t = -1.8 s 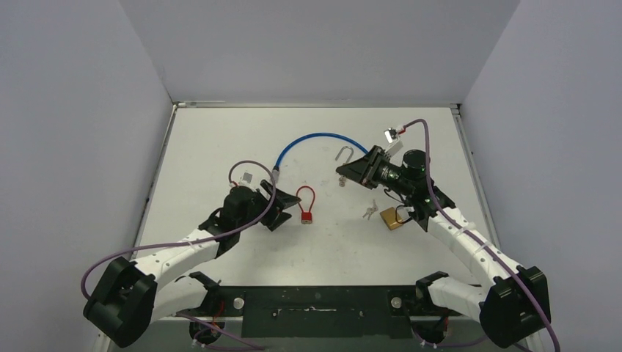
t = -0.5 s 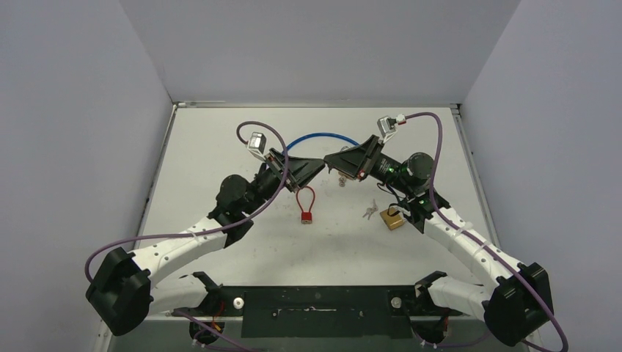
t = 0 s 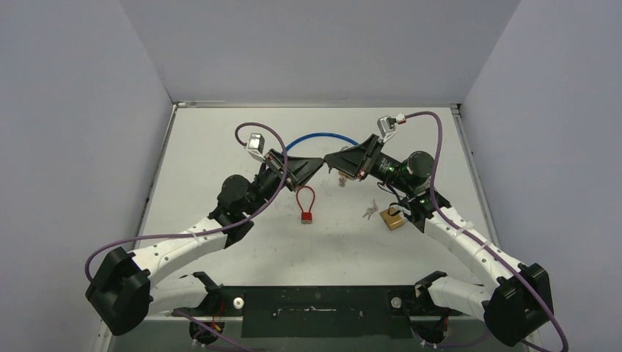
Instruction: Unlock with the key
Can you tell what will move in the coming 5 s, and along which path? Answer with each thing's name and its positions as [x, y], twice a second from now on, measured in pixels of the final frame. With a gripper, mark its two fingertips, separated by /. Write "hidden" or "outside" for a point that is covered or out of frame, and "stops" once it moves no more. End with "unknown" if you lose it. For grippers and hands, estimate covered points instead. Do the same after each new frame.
small silver keys on ring: [328, 166] [328, 166] [330, 166] [324, 165] [323, 174] [324, 181] [323, 180] [321, 179] [326, 191] [334, 215] [339, 226]
robot's left gripper: [323, 160]/[322, 158] [324, 161]/[323, 159] [325, 160]/[325, 159] [316, 163]/[316, 162] [315, 166]/[316, 166] [317, 170]/[317, 170] [315, 168]/[316, 168] [311, 163]/[312, 163] [281, 180]/[295, 171] [284, 224]/[307, 223] [299, 212]/[319, 212]
robot's right gripper: [325, 157]/[325, 158] [325, 157]/[325, 158] [325, 155]/[325, 157] [332, 154]/[339, 155] [327, 168]/[329, 164] [321, 175]/[321, 174] [321, 176]/[321, 174] [321, 174]/[321, 173] [326, 185]/[327, 185] [336, 223]/[337, 224] [339, 224]/[340, 225]

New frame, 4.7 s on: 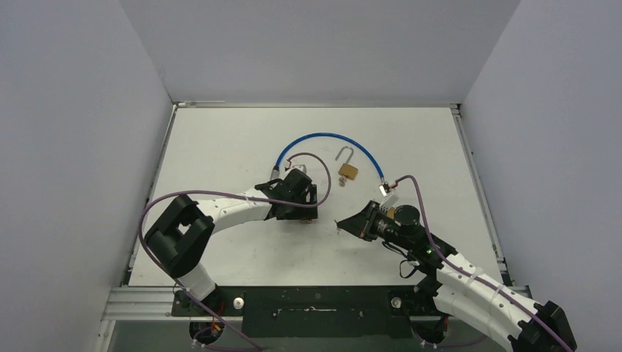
red cable padlock: [306, 205] [306, 205] [306, 205] [308, 194] [307, 179] [309, 173] [310, 170] [310, 168] stops
small silver keys on ring: [337, 227] [340, 226] [343, 225] [337, 216] [326, 199] [321, 194] [321, 193] [321, 191] [323, 188] stops
robot's left gripper: [292, 216]/[315, 215] [302, 214]/[314, 214] [302, 218]/[310, 218] [306, 205]/[314, 201] [308, 188]/[314, 179] [312, 183]/[317, 174] [313, 180]/[318, 172] [313, 179]/[318, 170] stops
robot's right gripper: [338, 224]/[339, 224] [341, 222]/[343, 223] [344, 222]/[346, 223] [339, 214]/[340, 214] [326, 197]/[328, 196] [321, 193]/[322, 192] [321, 192]/[322, 191] [321, 188]/[322, 187] [323, 183]/[324, 183] stops

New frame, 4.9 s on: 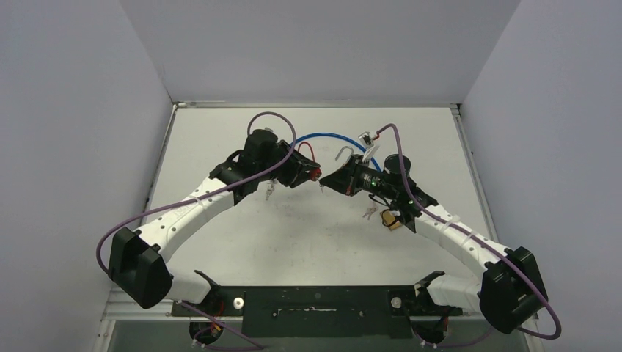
red cable padlock: [310, 164] [307, 164] [305, 164] [303, 165] [302, 164] [303, 166] [300, 169] [297, 172] [300, 174] stops
robot's left gripper: [313, 174]/[318, 166] [311, 173]/[317, 166] [308, 176]/[313, 167] [307, 175]/[311, 166] [306, 175]/[311, 167] [308, 177]/[314, 169] [304, 182]/[309, 173] [302, 183]/[306, 174] [299, 186]/[303, 177] [308, 184]/[312, 175] [308, 184]/[312, 175]
robot's right gripper: [321, 179]/[322, 179] [320, 177]/[321, 177] [315, 180]/[317, 180] [313, 179]/[314, 179] [313, 179]/[315, 179] [317, 179]/[318, 179] [312, 183]/[314, 183] [307, 184]/[309, 184] [306, 185]/[308, 186] [313, 178]/[325, 179] [317, 180]/[325, 180]

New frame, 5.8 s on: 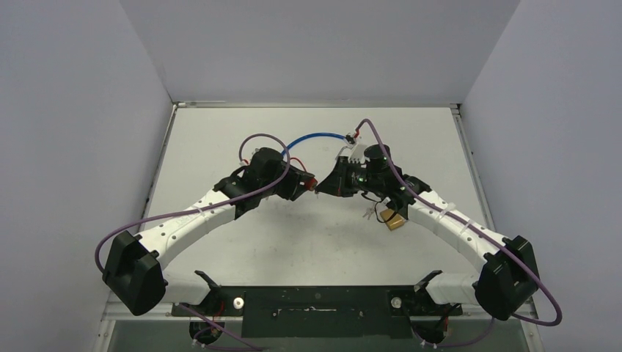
red cable padlock: [304, 175] [300, 174] [296, 174] [293, 174] [291, 175] [293, 174] [295, 172] [295, 163] [294, 151] [293, 140] [292, 141]
small silver keys on ring: [317, 191] [311, 189] [307, 187] [305, 186] [304, 186] hidden hidden hidden hidden [323, 162] [322, 162]
robot's left gripper: [308, 185]/[312, 176] [304, 183]/[308, 174] [299, 187]/[303, 177] [298, 188]/[300, 178] [297, 183]/[299, 174] [303, 180]/[304, 170] [306, 183]/[307, 173] [302, 186]/[305, 163] [303, 171]/[306, 151] [303, 143]/[303, 139] [303, 139]/[302, 135]
robot's right gripper: [317, 188]/[318, 188] [310, 184]/[312, 184] [306, 188]/[308, 187] [303, 187]/[305, 187] [301, 180]/[304, 179] [299, 178]/[311, 175] [301, 181]/[316, 178] [304, 173]/[309, 173] [311, 152]/[313, 154] stops

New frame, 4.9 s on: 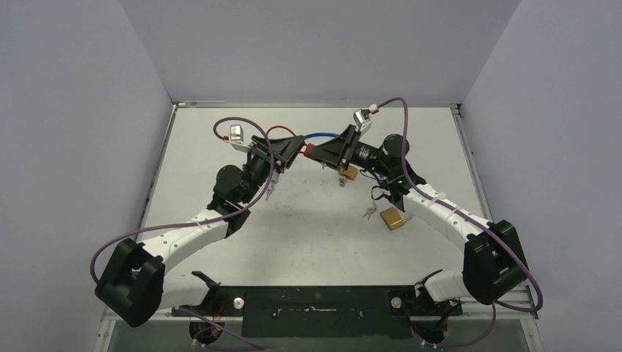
red cable padlock: [293, 141] [293, 140] [294, 140] [294, 138] [294, 133] [293, 129] [292, 126] [292, 127] [299, 141] stops
small silver keys on ring: [322, 162] [322, 159] [324, 158] [323, 156] [322, 151] [320, 146] [317, 140] [317, 145] [325, 164] stops
robot's left gripper: [303, 140]/[303, 136] [301, 136]/[301, 135] [301, 136]/[301, 134] [302, 136]/[302, 135] [302, 136]/[302, 134] [301, 126]/[301, 124] [301, 123]/[301, 122] [299, 123]/[299, 122] [309, 137]/[309, 136] stops
robot's right gripper: [308, 151]/[309, 153] [309, 147]/[311, 154] [328, 147]/[330, 150] [327, 152]/[328, 154] [324, 150]/[325, 151] [319, 138]/[319, 138] [318, 132]/[318, 133] [315, 136]/[316, 138] [323, 140]/[328, 144] [320, 147]/[322, 150] [320, 148]/[320, 150]

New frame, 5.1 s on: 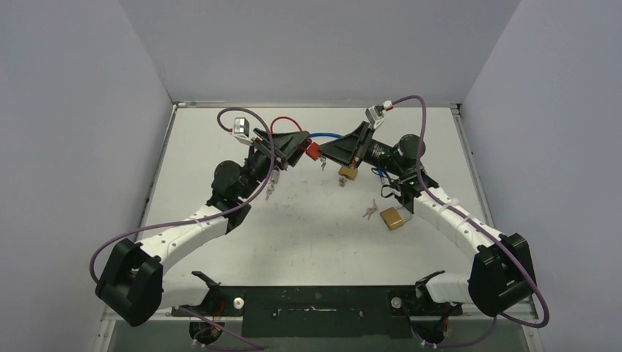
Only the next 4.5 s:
red cable padlock: [298, 139] [297, 135] [296, 132] [296, 131] [295, 129] [294, 128] [291, 125] stops
small silver keys on ring: [323, 162] [321, 160] [320, 158] [319, 157] [318, 155] [317, 153] [315, 149] [312, 148] [311, 152] [312, 156]
robot's right gripper: [319, 147]/[319, 149] [319, 140]/[318, 142] [317, 142]/[317, 147] [330, 147]/[332, 149] [322, 153]/[323, 153] [320, 151]/[321, 151] [317, 147]/[317, 148] [317, 145]/[316, 146] [336, 132]/[322, 145] [327, 135]/[336, 139]

